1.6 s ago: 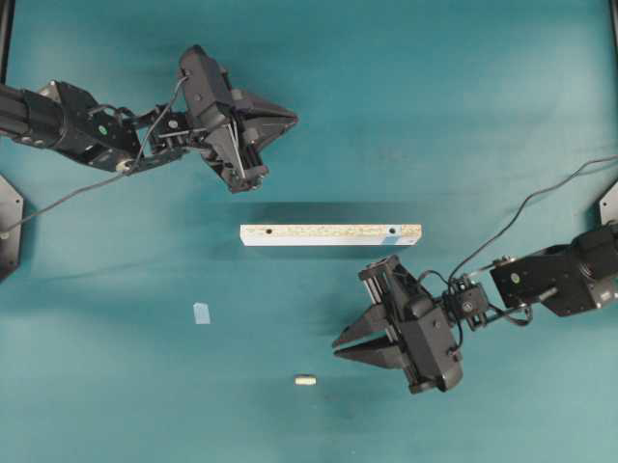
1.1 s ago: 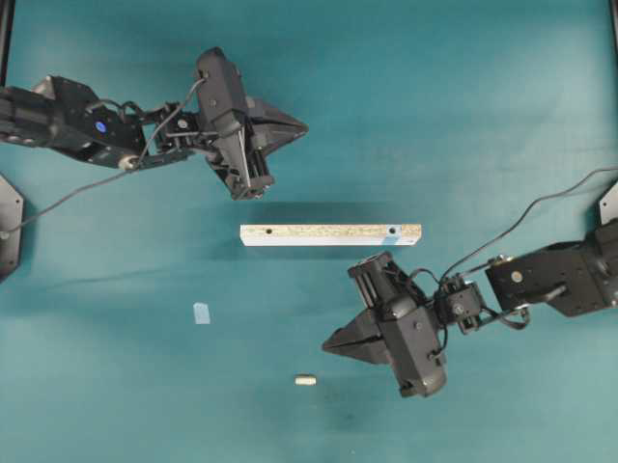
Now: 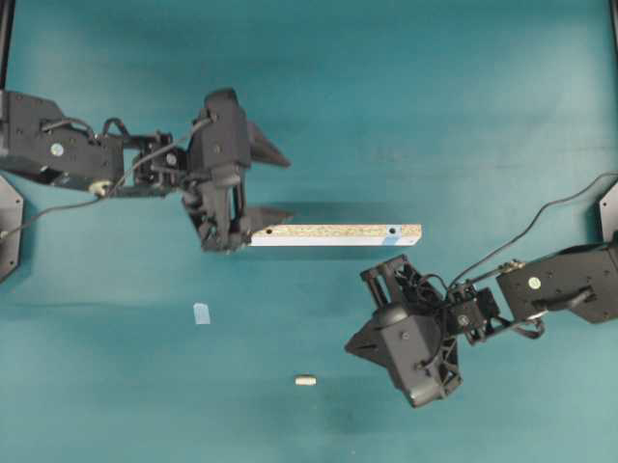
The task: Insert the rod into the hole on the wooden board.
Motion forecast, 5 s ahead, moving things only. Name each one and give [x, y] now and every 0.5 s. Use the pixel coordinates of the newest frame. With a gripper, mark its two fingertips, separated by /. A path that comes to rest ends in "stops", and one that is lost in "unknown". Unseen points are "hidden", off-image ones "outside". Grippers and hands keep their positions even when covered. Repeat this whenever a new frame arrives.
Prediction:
robot's left gripper: [283, 160]/[291, 223] [286, 187]/[291, 248] [296, 200]/[298, 261] stops
robot's right gripper: [346, 357]/[346, 357] [351, 346]/[351, 346] [353, 344]/[353, 344] [343, 348]/[342, 345] [331, 378]/[330, 315] [297, 398]/[301, 335] [286, 410]/[289, 350] [277, 413]/[281, 354] [278, 410]/[284, 354] [278, 400]/[282, 364] [279, 399]/[282, 365]

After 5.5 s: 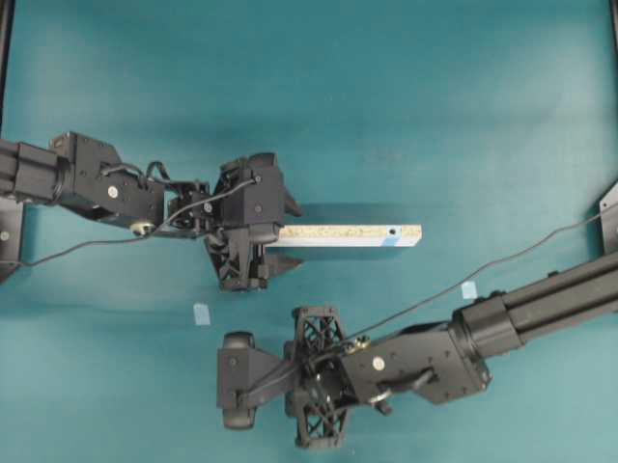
short wooden rod: hidden hidden hidden hidden [329, 335] [353, 295] [371, 257] [378, 236] [379, 234] [384, 231] [393, 218]
robot's left gripper: [296, 205]/[298, 265] [296, 205]/[298, 265] [295, 205]/[297, 265] [295, 206]/[297, 266] [293, 207]/[295, 267] [298, 204]/[301, 263] [301, 208]/[302, 257] [301, 215]/[302, 254] [298, 222]/[298, 249] stops
robot's right gripper: [280, 394]/[282, 372] [281, 389]/[282, 380] [280, 388]/[281, 381] [265, 383]/[265, 374] [311, 347]/[310, 339] [352, 291]/[350, 283] [368, 258]/[367, 250] [375, 242]/[374, 235] [376, 240]/[375, 232] [384, 237]/[383, 229] [395, 225]/[394, 217]

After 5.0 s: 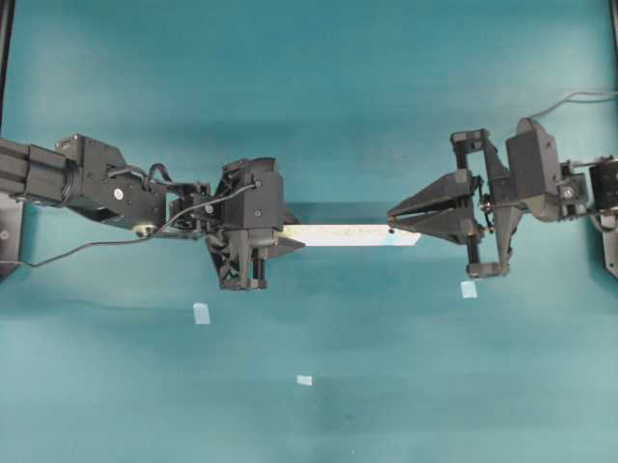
short wooden rod: [393, 218] [382, 228] [381, 228] [382, 228] [385, 228] [389, 227] [394, 227] stops
robot's right gripper: [395, 225]/[394, 217] [384, 232]/[383, 225] [383, 232]/[382, 225] [384, 232]/[383, 225] [389, 232]/[388, 225] [393, 233]/[392, 226] [402, 234]/[401, 227] [395, 237]/[395, 230] [398, 237]/[397, 230] [407, 234]/[406, 223] [394, 246]/[390, 191]

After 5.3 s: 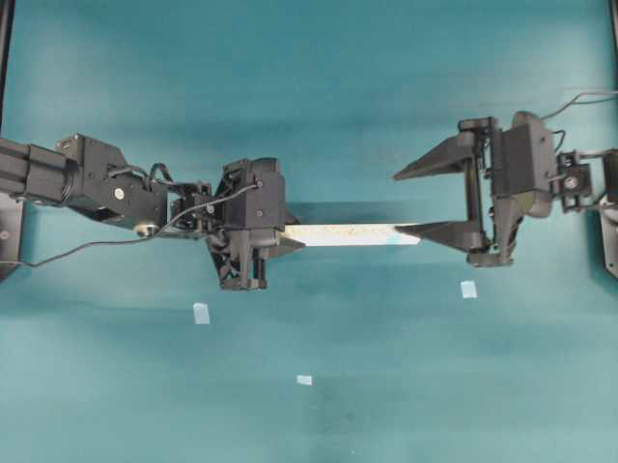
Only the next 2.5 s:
robot's left gripper: [296, 226]/[296, 245] [294, 214]/[294, 260] [284, 199]/[284, 250] [241, 193]/[240, 244] [201, 192]/[199, 243] [203, 196]/[202, 245]
robot's right gripper: [402, 235]/[398, 176] [434, 224]/[432, 163] [464, 225]/[462, 165] [486, 229]/[483, 171] [489, 230]/[488, 173] [492, 235]/[491, 179]

